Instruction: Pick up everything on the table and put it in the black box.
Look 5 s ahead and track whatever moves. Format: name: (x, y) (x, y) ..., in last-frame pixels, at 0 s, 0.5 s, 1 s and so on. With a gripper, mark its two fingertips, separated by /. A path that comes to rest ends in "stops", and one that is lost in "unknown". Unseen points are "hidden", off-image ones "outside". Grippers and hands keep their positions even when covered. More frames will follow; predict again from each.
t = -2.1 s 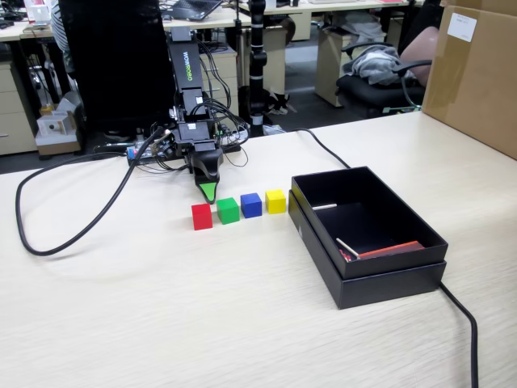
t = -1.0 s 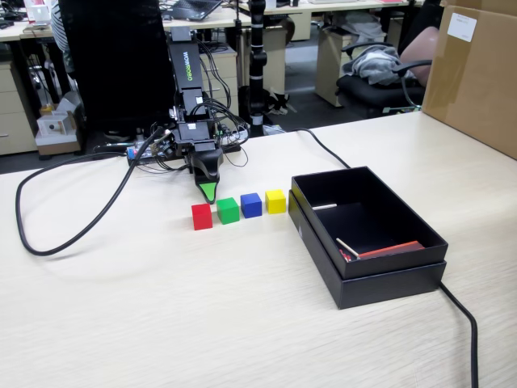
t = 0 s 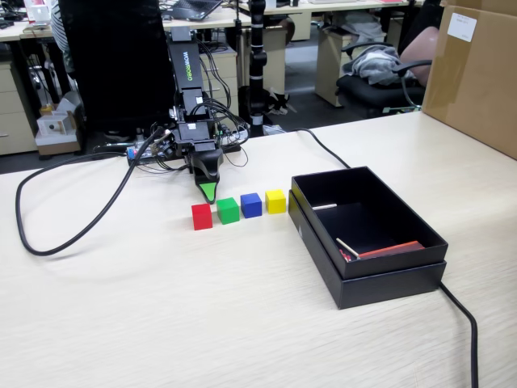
red cube: (202, 217) (202, 217) (202, 217) (202, 217) (202, 217) (202, 217) (202, 217) (201, 210) (222, 180) (327, 174) (341, 213)
black robot gripper: (211, 203)/(213, 177) (211, 203)/(213, 177) (211, 203)/(213, 177) (210, 203)/(213, 178) (208, 201)/(210, 186) (198, 196)/(198, 204) (200, 211)/(201, 224) (198, 207)/(198, 223) (217, 180)/(221, 193) (317, 180)/(338, 184) (324, 214)/(340, 223)

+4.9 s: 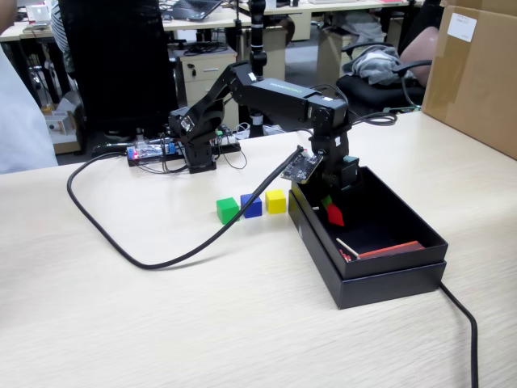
red cube: (340, 213) (343, 215) (346, 217) (348, 218) (348, 218) (348, 218) (349, 218) stops
green cube: (228, 210) (228, 210) (228, 210) (240, 206) (269, 195) (299, 184) (321, 190) (330, 219) stops
black robot gripper: (332, 215)/(350, 223) (290, 211)/(303, 221) (248, 206)/(257, 219) (234, 201)/(241, 214) (261, 194)/(272, 205) (288, 186)/(303, 196) (309, 192)/(327, 202) (322, 217)/(339, 231) (293, 173)/(312, 172) (254, 169)/(269, 175) (238, 186)/(248, 201)

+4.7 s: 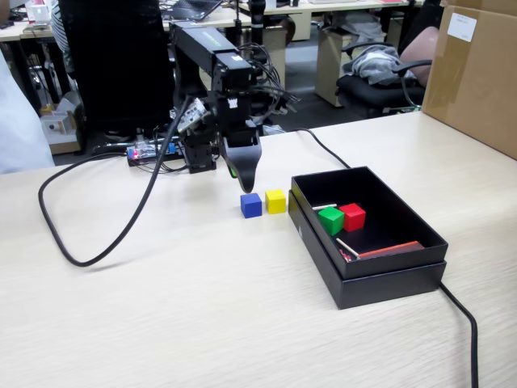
blue cube: (251, 205) (251, 205) (251, 205) (257, 201) (288, 174) (348, 186) (351, 199) stops
black robot gripper: (236, 178)/(248, 192) (239, 191)/(248, 207) (242, 204)/(247, 221) (246, 203)/(250, 217) (273, 182)/(285, 187) (332, 193)/(357, 195) (310, 186)/(337, 186) (268, 167)/(286, 173) (257, 178)/(270, 197) (262, 190)/(270, 205) (267, 202)/(269, 214)

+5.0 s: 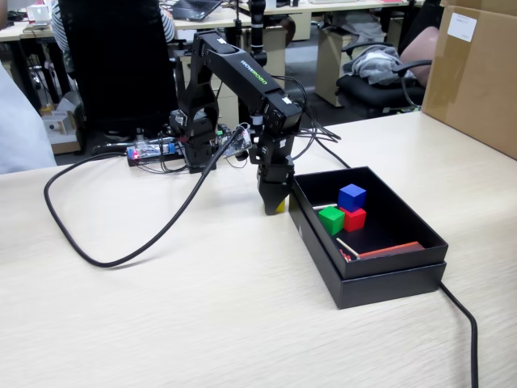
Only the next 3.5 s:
yellow cube: (275, 201) (296, 200) (317, 200) (334, 200) stops
black robot gripper: (267, 202)/(269, 214) (286, 203)/(293, 214) (305, 203)/(316, 214) (310, 191)/(323, 193) (259, 125)/(264, 91) (201, 177)/(200, 166) (208, 196)/(210, 181) (212, 202)/(214, 176)

